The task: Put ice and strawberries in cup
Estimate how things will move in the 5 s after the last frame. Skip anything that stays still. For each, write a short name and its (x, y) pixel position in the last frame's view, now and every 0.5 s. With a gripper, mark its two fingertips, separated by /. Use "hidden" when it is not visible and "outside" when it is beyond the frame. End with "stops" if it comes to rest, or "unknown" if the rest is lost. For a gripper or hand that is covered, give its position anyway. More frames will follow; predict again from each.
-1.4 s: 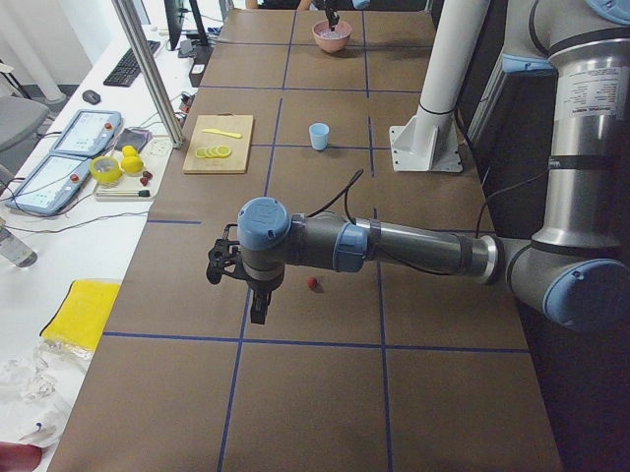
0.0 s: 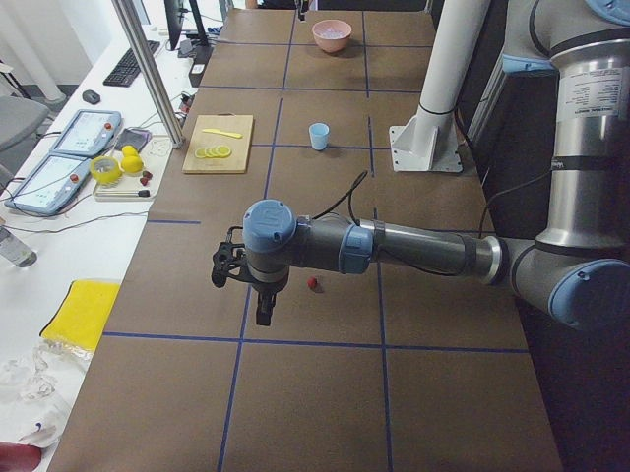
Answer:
clear ice cube: (302, 20) (305, 58) (308, 96) hidden hidden hidden hidden hidden hidden hidden hidden
left gripper: (263, 324)/(264, 319) (264, 327)/(265, 321) (265, 329)/(266, 323) (265, 330)/(266, 324) (265, 330)/(266, 324) (266, 326)/(267, 320) (269, 310)/(270, 304) (274, 295)/(275, 289) (286, 295)/(287, 287) (299, 296)/(299, 286) (311, 296)/(311, 284)
right gripper: (302, 21)/(302, 18) (305, 59)/(305, 56) (308, 97)/(308, 94) (313, 113)/(313, 110) (318, 123)/(318, 120) (317, 124)/(317, 121) (305, 104)/(305, 101) (294, 84)/(294, 80) (291, 68)/(291, 64) (287, 51)/(287, 48) (283, 35)/(283, 32)

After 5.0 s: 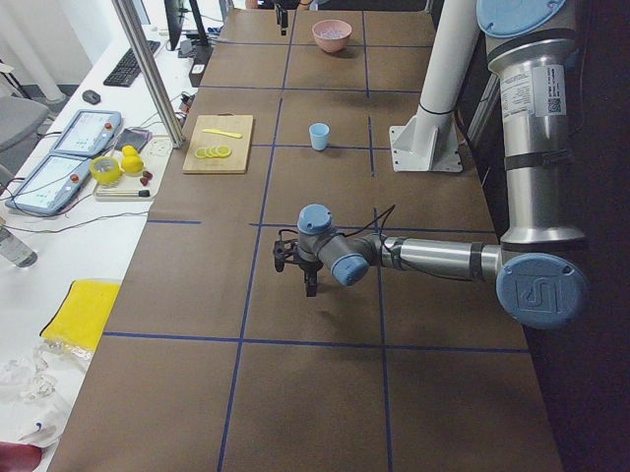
left gripper: (311, 296)/(311, 284) (310, 295)/(310, 283) (311, 294)/(311, 284) (311, 293)/(311, 284) (312, 291)/(312, 285) (314, 288)/(314, 282) (316, 284)/(316, 278) (318, 280)/(318, 274) (316, 244)/(316, 239) (313, 200)/(313, 196) (309, 157)/(310, 152)

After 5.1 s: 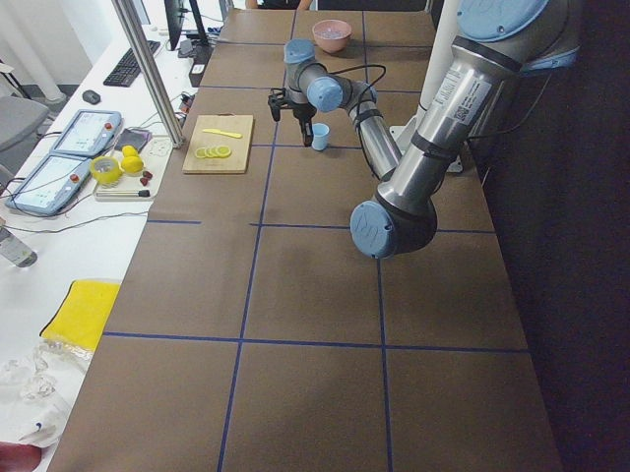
red strawberry: (308, 143) (313, 133) (318, 124) hidden hidden hidden hidden hidden hidden hidden hidden
left gripper: (308, 146)/(309, 142) (313, 135)/(314, 131) (318, 126)/(318, 122) (319, 128)/(319, 124) (320, 130)/(320, 126) (316, 135)/(316, 131) (299, 144)/(299, 140) (282, 154)/(282, 149) (268, 190)/(268, 183) (254, 232)/(255, 223) (241, 275)/(242, 262)

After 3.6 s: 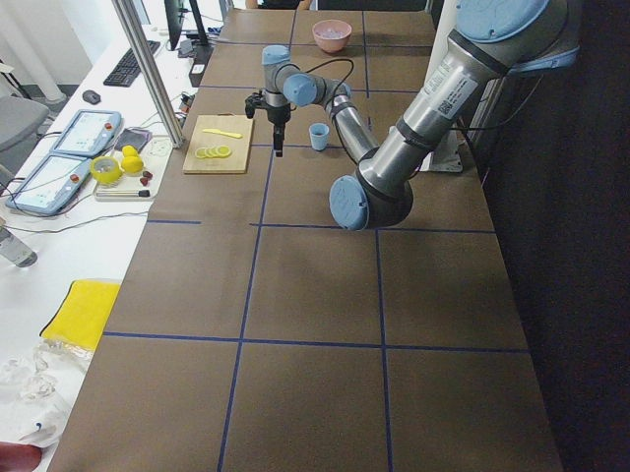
left gripper: (279, 156)/(279, 151) (265, 199)/(266, 191) (251, 241)/(253, 231) (238, 283)/(240, 270) (245, 305)/(246, 292) (252, 325)/(254, 312) (260, 345)/(261, 332) (260, 349)/(262, 337) (259, 352)/(261, 339) (259, 355)/(261, 342) (257, 361)/(259, 348)

